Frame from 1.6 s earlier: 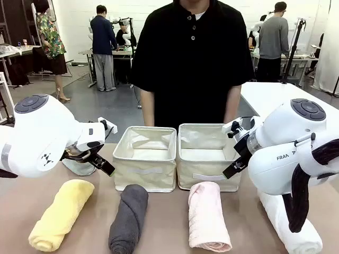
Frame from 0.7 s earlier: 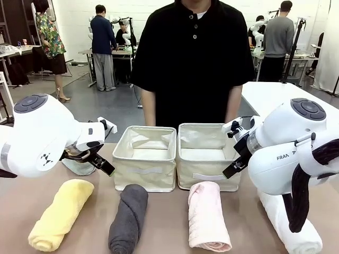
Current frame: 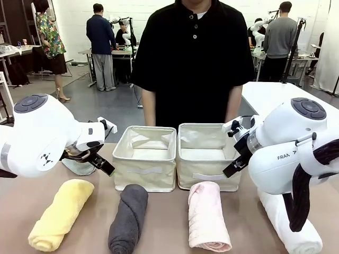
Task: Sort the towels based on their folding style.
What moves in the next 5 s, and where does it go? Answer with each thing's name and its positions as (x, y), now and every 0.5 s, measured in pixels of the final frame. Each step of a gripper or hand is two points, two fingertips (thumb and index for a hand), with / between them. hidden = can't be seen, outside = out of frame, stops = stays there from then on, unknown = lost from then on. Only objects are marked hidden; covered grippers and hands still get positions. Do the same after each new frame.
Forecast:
yellow rolled towel: (62, 214) (62, 214) (62, 214) (62, 214) (62, 214) (62, 214) (62, 214) (62, 214) (62, 214) (118, 173) (174, 131)
hand on the left: outside outside outside outside outside outside (164, 122)/(160, 130) (105, 153)/(88, 157) (81, 213)/(42, 222) (130, 169)/(106, 181) (179, 124)/(170, 139)
robot's left gripper: (112, 174)/(96, 162) (102, 127)/(84, 111) (90, 94)/(69, 74) (94, 106)/(76, 90) (41, 80)/(40, 84) outside outside outside outside outside outside
robot's right gripper: (243, 164)/(226, 175) (266, 113)/(242, 129) (284, 83)/(253, 103) (280, 92)/(252, 107) (330, 88)/(322, 79) outside outside stops

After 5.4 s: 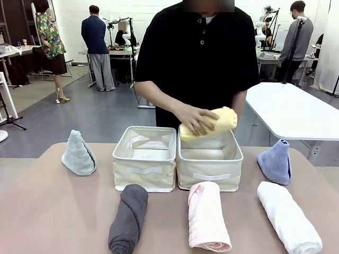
yellow rolled towel: (208, 124) (206, 148) stops
mint green cone-folded towel: (79, 155) (79, 155) (79, 155) (79, 155) (79, 155) (79, 155) (78, 154) (73, 147) (58, 130) (51, 124) (68, 120)
hand on the left: (218, 117)/(213, 130) (212, 142)/(209, 151) (212, 146)/(209, 156) (191, 112)/(186, 116) outside outside outside outside outside outside outside
hand on the right: outside outside outside outside outside outside outside (211, 123)/(213, 130) (207, 115)/(206, 123) (192, 159)/(201, 177) (190, 201)/(212, 225)
robot's left gripper: outside (44, 127)/(57, 110) (64, 140)/(75, 123) (64, 140)/(75, 123) (68, 142)/(83, 128) (75, 141)/(76, 141) (75, 142)/(76, 141) (73, 139)/(76, 137) (49, 108)/(52, 106) (45, 107)/(48, 104) (59, 102)/(62, 100)

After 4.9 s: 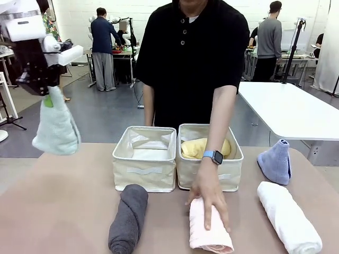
pink rolled towel: (210, 219) (216, 204) (213, 143) (209, 140) (208, 151) (207, 154) (207, 155) stops
mint green cone-folded towel: (56, 125) (113, 102) (144, 114) (147, 124) (150, 137) (152, 142) (155, 146) (157, 151) stops
hand on the right: (187, 204)/(208, 229) (202, 189)/(229, 210) (209, 126)/(219, 147) (196, 125)/(205, 140) (190, 144)/(201, 156) outside outside outside outside outside outside
robot's left gripper: (51, 106)/(54, 104) (111, 83)/(113, 80) (152, 95)/(152, 93) (151, 107)/(151, 105) (154, 118)/(154, 116) (156, 139)/(156, 137) (158, 152)/(161, 144) (157, 151)/(161, 143) (156, 148)/(162, 137) (108, 108)/(125, 97) (57, 125)/(73, 114)

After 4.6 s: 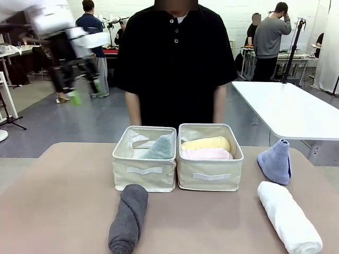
dark gray rolled towel: (129, 219) (129, 219) (129, 219) (129, 219) (148, 194) (209, 132) (210, 156) (207, 164) stops
hand on the left: outside outside (159, 125)/(154, 130) (150, 191)/(123, 206) (161, 182)/(139, 196) (219, 123)/(212, 137) (221, 149)/(215, 159) (218, 153)/(211, 160) outside outside outside
robot's left gripper: (88, 105)/(106, 95) (60, 128)/(75, 116) (57, 125)/(72, 114) (25, 79)/(36, 71) outside outside stops
robot's right gripper: outside outside outside outside outside outside outside/(331, 130) (338, 121)/(317, 134) outside/(319, 133) (315, 127)/(290, 137) (305, 129)/(280, 136)

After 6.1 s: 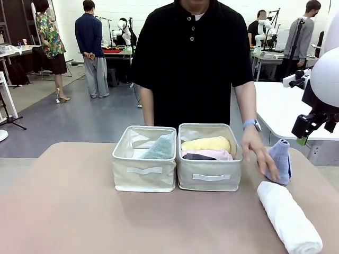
white rolled towel: (289, 218) (289, 218) (287, 212) (253, 177) (219, 143) (205, 132) (205, 137) stops
blue cone-folded towel: (275, 162) (275, 162) (275, 162) (275, 162) (275, 162) (275, 162) (275, 162) (275, 162) (275, 162) (276, 148) (276, 124)
hand on the right: (247, 161)/(263, 174) (260, 203)/(292, 213) (265, 195)/(294, 208) (239, 162)/(258, 176) (213, 130)/(223, 144) (200, 118)/(207, 131) (197, 121)/(205, 132) outside outside outside outside
robot's right gripper: (310, 134)/(285, 144) (310, 134)/(285, 144) (327, 132)/(300, 143) (310, 135)/(286, 145) (311, 133)/(287, 144) (309, 131)/(284, 139) (295, 134)/(271, 135) (291, 152)/(269, 151) (288, 158)/(273, 158) (283, 159)/(278, 159) (285, 129)/(279, 130)

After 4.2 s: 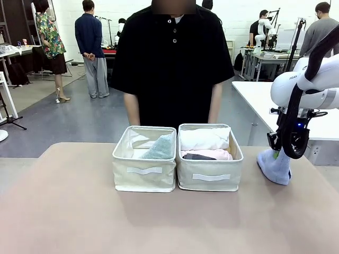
blue cone-folded towel: (275, 162) (276, 138) (272, 118) (247, 114) (222, 109) (202, 106) (188, 105) (174, 104) (169, 108) (159, 115) (153, 128)
robot's right gripper: (280, 159)/(280, 159) (283, 156)/(278, 156) (291, 106)/(284, 107) (295, 100)/(287, 102) (269, 95)/(263, 99) (194, 98)/(193, 102) (182, 92)/(181, 96) (181, 93)/(180, 97) (178, 101)/(178, 104) (168, 108)/(168, 111) (164, 121)/(163, 124)

